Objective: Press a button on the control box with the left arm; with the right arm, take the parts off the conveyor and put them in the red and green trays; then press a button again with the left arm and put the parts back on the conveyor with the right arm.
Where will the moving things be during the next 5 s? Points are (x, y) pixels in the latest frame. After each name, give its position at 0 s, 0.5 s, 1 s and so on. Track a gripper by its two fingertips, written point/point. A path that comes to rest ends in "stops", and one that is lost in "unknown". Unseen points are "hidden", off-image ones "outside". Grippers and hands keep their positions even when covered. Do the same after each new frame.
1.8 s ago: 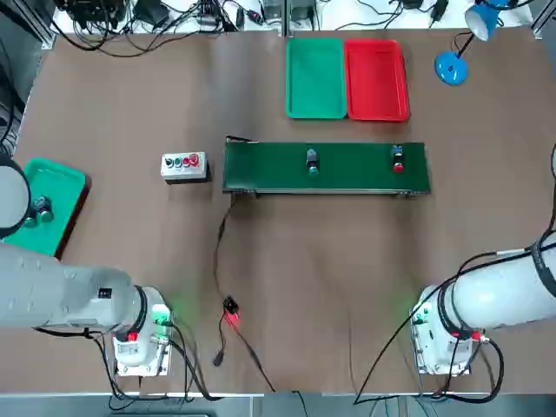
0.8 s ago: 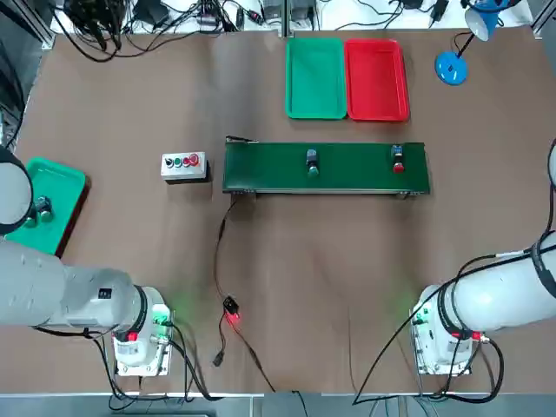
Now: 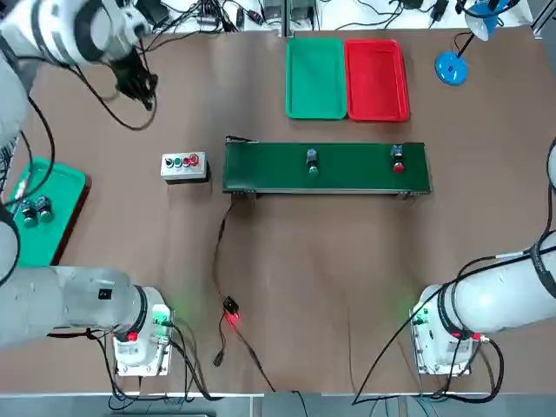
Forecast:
left gripper: (149, 109)/(152, 108) (163, 131)/(166, 130) (177, 151)/(180, 150) (183, 158)/(186, 157) (184, 162)/(187, 161) (184, 164)/(188, 163) (183, 162)/(187, 161) (176, 141)/(182, 140) (145, 81)/(160, 78) (104, 35)/(128, 29) outside

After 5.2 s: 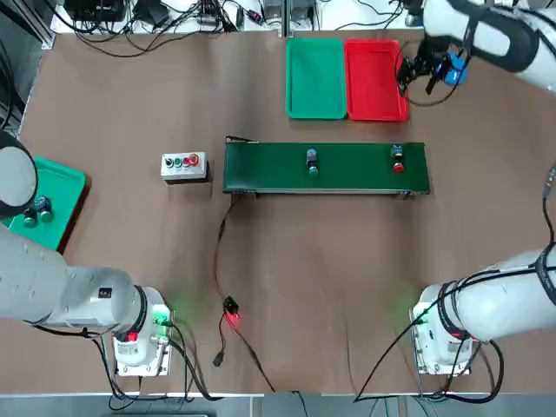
red push-button part: (397, 159) (397, 159) (397, 159) (397, 159) (397, 159) (397, 159) (396, 144) (393, 105) (382, 70) (381, 83) (378, 85)
right gripper: (402, 94)/(428, 93) (397, 127)/(421, 125) (390, 145)/(412, 144) (388, 152)/(407, 152) (390, 159)/(405, 158) (391, 160)/(403, 159) (390, 144)/(401, 144) (387, 106)/(399, 105) (377, 70)/(388, 70) (375, 83)/(387, 83) (373, 85)/(384, 84)

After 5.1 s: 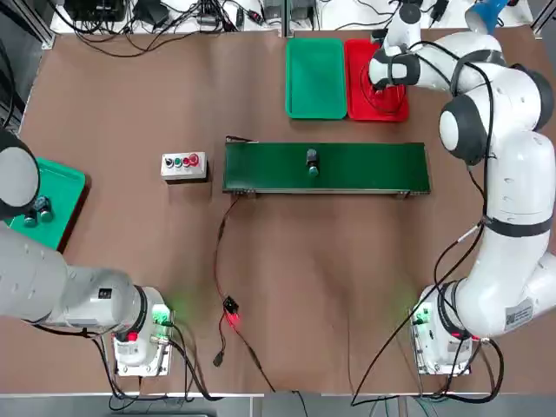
green push-button part: (312, 162) (312, 162) (312, 162) (312, 162) (312, 162) (312, 162) (312, 162) (312, 163) (311, 165) (310, 149) (310, 120)
right gripper: (373, 85)/(384, 84) (366, 79)/(385, 77) (356, 72)/(378, 68) (342, 88)/(365, 85) (327, 121)/(351, 119) (312, 154)/(337, 154) (304, 159)/(328, 158) (301, 164)/(320, 165) (305, 166)/(317, 166) (303, 149)/(316, 149) (304, 119)/(316, 119)

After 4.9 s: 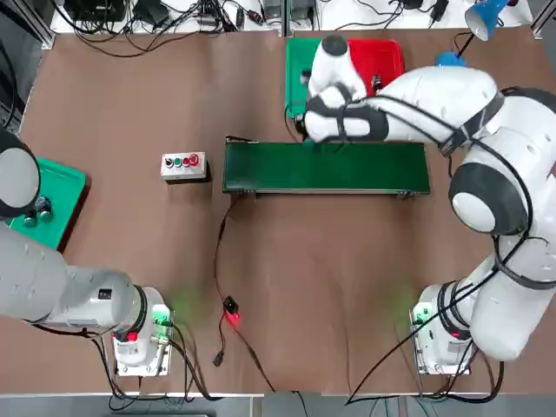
green push-button part: (308, 136) hidden hidden hidden hidden hidden (319, 89) stops
left gripper: outside outside outside outside outside outside outside outside (92, 25)/(116, 21) (94, 30)/(118, 26) (103, 42)/(123, 40)
right gripper: (302, 136)/(314, 136) (307, 108)/(319, 108) (311, 94)/(323, 94) (313, 86)/(326, 86) (313, 88)/(325, 88) (311, 84)/(329, 84) (322, 65)/(347, 66) (368, 23)/(395, 25) outside outside outside

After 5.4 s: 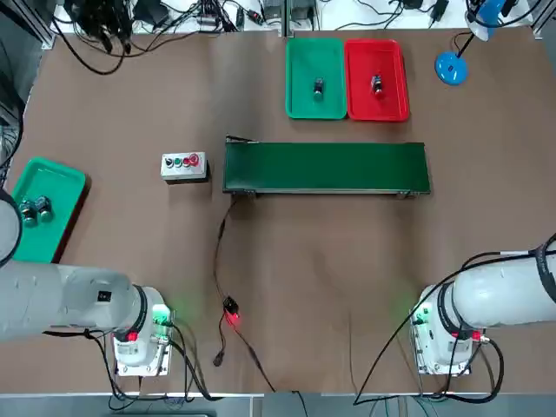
left gripper: (109, 52)/(128, 50) (131, 90)/(143, 88) (153, 127)/(159, 126) (167, 148)/(170, 147) (175, 156)/(178, 156) (177, 161)/(181, 160) (178, 164)/(182, 163) (178, 164)/(181, 163) (177, 164)/(180, 163) (172, 151)/(177, 150) (160, 120)/(170, 118)

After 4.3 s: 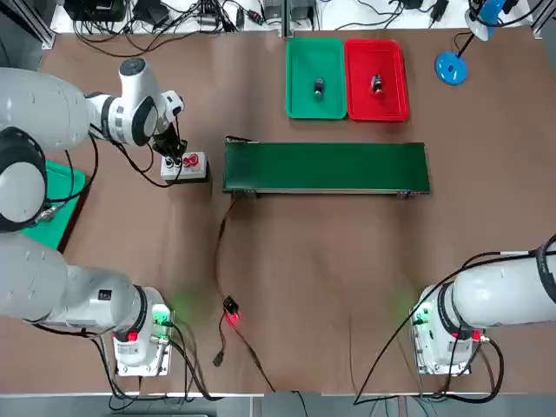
left gripper: (176, 163)/(180, 162) (164, 133)/(172, 131) (152, 102)/(165, 99) (124, 54)/(146, 49) outside outside outside outside outside outside outside
right gripper: outside outside outside outside outside outside (373, 65)/(397, 59) (370, 75)/(392, 70) (369, 81)/(389, 78) (370, 85)/(386, 83) (373, 85)/(384, 83)

